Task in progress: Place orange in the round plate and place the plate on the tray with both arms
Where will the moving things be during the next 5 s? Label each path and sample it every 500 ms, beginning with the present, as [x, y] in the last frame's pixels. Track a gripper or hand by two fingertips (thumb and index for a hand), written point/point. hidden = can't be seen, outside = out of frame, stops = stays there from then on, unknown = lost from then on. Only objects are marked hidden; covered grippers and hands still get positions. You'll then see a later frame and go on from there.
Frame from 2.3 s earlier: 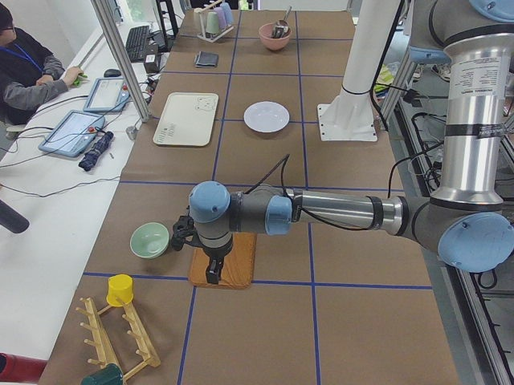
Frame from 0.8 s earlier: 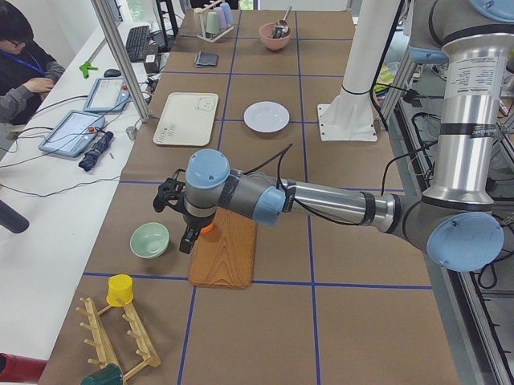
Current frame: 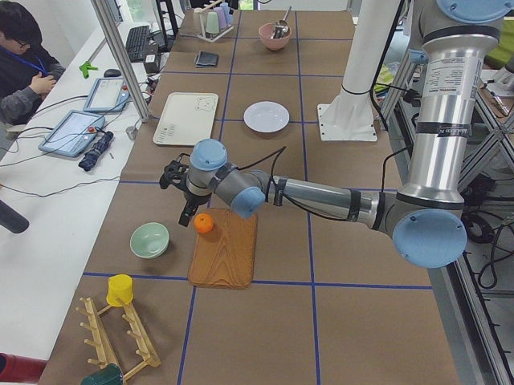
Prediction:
orange: [204, 223] [204, 223] [204, 223] [204, 223] [204, 223] [205, 194] [211, 164] [230, 147] [250, 130] [266, 117] [266, 117]
robot's left gripper: [185, 223]/[198, 201] [189, 225]/[198, 204] [194, 227]/[203, 208] [198, 231]/[206, 212] [201, 231]/[209, 214] [201, 214]/[208, 200] [209, 167]/[213, 154] [238, 133]/[238, 121] [262, 125]/[261, 115] [267, 124]/[265, 114] [266, 120]/[264, 108]
robot's right gripper: [231, 16]/[230, 9] [232, 31]/[232, 23] [233, 33]/[233, 25] [233, 33]/[233, 26] [233, 34]/[233, 26] [233, 34]/[233, 26] [234, 36]/[233, 29] [234, 43]/[235, 38] [236, 53]/[239, 49] [239, 56]/[242, 52] [240, 57]/[243, 54]

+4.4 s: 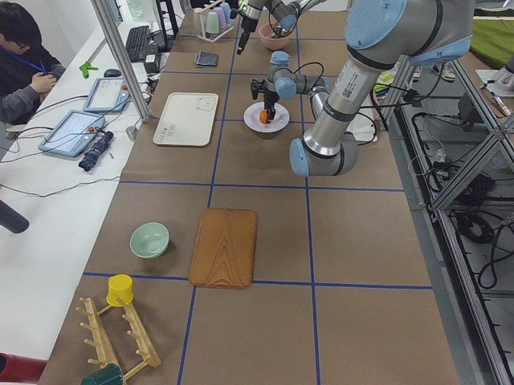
robot's left gripper: [267, 124]/[265, 115] [267, 122]/[265, 112] [259, 116]/[260, 103] [232, 136]/[238, 124] [200, 189]/[213, 174] [188, 259]/[203, 235] [195, 308]/[209, 278] [200, 315]/[214, 283] stops
robot's right gripper: [238, 56]/[241, 52] [240, 57]/[242, 53] [241, 59]/[244, 56] [247, 68]/[251, 66] [257, 76]/[263, 77] [268, 84]/[275, 85] [276, 95]/[284, 98] [276, 104]/[285, 106] [274, 107]/[282, 108] [271, 108]/[278, 109] [271, 110]/[276, 111]

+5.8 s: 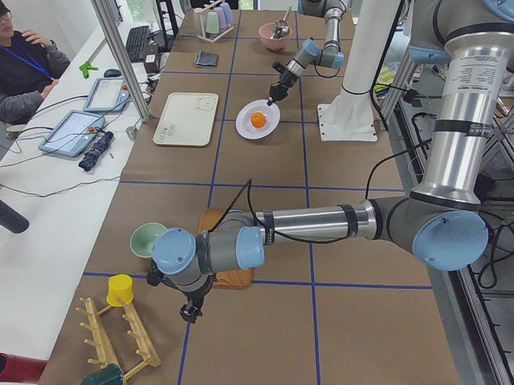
orange: [258, 120] [238, 110] [219, 101] [199, 102] [179, 107] [177, 113] stops
round white plate: [258, 120] [241, 109] [225, 98] [205, 100] [185, 105] [182, 112] [183, 114] stops
human hand on the right: [28, 39]/[22, 33] [29, 35]/[22, 28] [30, 31]/[23, 23] [30, 29]/[24, 21] [31, 29]/[25, 21] stops
robot's left gripper: [199, 313]/[213, 282] [199, 313]/[213, 281] [199, 312]/[213, 281] [198, 300]/[209, 268] [198, 291]/[208, 260] [198, 291]/[207, 259] [198, 290]/[207, 259] [198, 290]/[208, 259] [198, 289]/[208, 258] [206, 282]/[216, 252] [210, 281]/[220, 251]
robot's right gripper: [267, 106]/[269, 107] [261, 98]/[262, 98] [242, 85]/[243, 86] [212, 83]/[212, 84] [198, 94]/[198, 95] [198, 106]/[199, 106] [203, 105]/[208, 109] [213, 97]/[224, 96] [220, 74]/[225, 66] [225, 35]/[224, 25] [236, 8]/outside

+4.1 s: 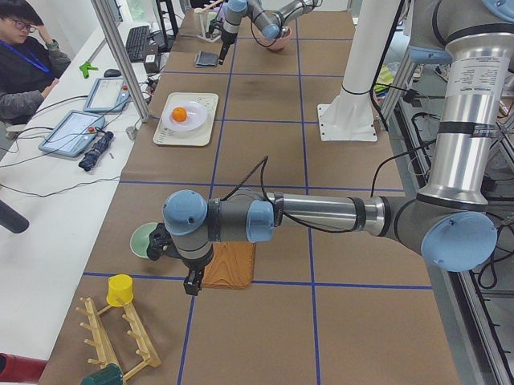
robot's left gripper: [198, 288]/[208, 257] [208, 281]/[218, 251] [211, 281]/[220, 251] [215, 285]/[224, 254] [218, 287]/[227, 256] [220, 288]/[229, 258] [224, 290]/[232, 259] [230, 296]/[237, 265] [230, 297]/[237, 265] [229, 291]/[236, 260] [229, 297]/[237, 266]
robot's right gripper: [221, 66]/[224, 56] [226, 26]/[225, 15] [240, 6]/outside [256, 5]/outside stops

